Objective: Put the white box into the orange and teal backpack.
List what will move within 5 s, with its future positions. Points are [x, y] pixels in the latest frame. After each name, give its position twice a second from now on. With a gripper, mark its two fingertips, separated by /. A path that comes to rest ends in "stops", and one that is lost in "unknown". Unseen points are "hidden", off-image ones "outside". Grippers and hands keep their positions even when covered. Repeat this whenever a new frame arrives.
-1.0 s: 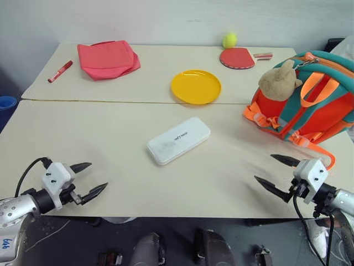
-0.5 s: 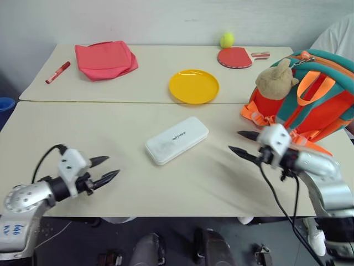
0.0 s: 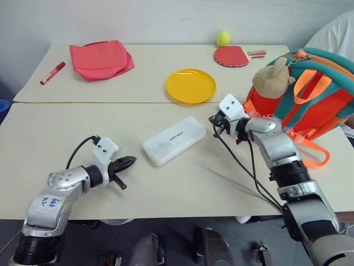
white box: [178, 141] [173, 142] [176, 155] [183, 161] [186, 161] [183, 160] [178, 158] [181, 168] [181, 147] [169, 145] [136, 132]
orange and teal backpack: [310, 98] [310, 98] [310, 98] [310, 98] [310, 98] [310, 98] [310, 98] [310, 98] [310, 98] [298, 98] [265, 112]
beige plush zipper charm: [278, 83] [278, 83] [278, 83] [278, 83] [278, 83] [278, 83] [278, 83] [278, 83] [278, 83] [259, 82] [219, 103]
left gripper: [136, 158]/[136, 160] [145, 154]/[145, 155] [141, 158]/[141, 160] [144, 163]/[145, 165] [140, 156]/[138, 158] [162, 155]/[155, 159] [172, 154]/[165, 158] [168, 173]/[163, 175] [168, 158]/[164, 151] [156, 156]/[153, 149] [125, 144]/[122, 137]
right gripper: [209, 119]/[210, 117] [201, 126]/[202, 125] [210, 156]/[211, 155] [222, 172]/[223, 170] [229, 172]/[230, 170] [219, 160]/[220, 159] [211, 158]/[211, 156] [243, 180]/[249, 172] [291, 139]/[322, 126] [254, 112]/[280, 105] [222, 130]/[239, 119]

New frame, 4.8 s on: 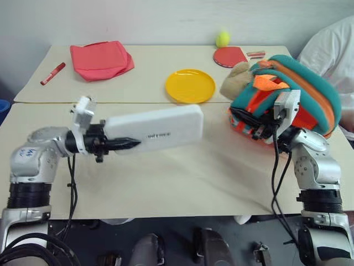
white box: [153, 129] [110, 136] [147, 100] [189, 116] hidden hidden hidden hidden hidden hidden hidden
orange and teal backpack: [285, 100] [233, 130] [242, 134] [245, 132] [246, 129] [241, 124] [238, 121] [238, 122] [237, 124] [235, 126] [232, 127]
beige plush zipper charm: [237, 83] [192, 133] [210, 138] [206, 135] [204, 128] [193, 117] [180, 104] [165, 94] [159, 113] [162, 130] [164, 140]
left gripper: [142, 142]/[138, 134] [100, 147]/[98, 140] [134, 119]/[131, 112] [174, 129]/[172, 119] [216, 132]/[215, 121] [196, 138]/[198, 119] [174, 134]/[176, 113] [168, 113]/[167, 102] [160, 124]/[157, 118] [138, 156]/[131, 139] [118, 185]/[107, 163]
right gripper: [230, 108]/[249, 100] [211, 163]/[224, 147] [230, 166]/[242, 150] [227, 161]/[239, 146] [222, 155]/[235, 141] [219, 146]/[232, 134] [219, 140]/[232, 129] [221, 141]/[234, 130] [225, 144]/[238, 132] [237, 158]/[253, 139] [257, 176]/[274, 155]

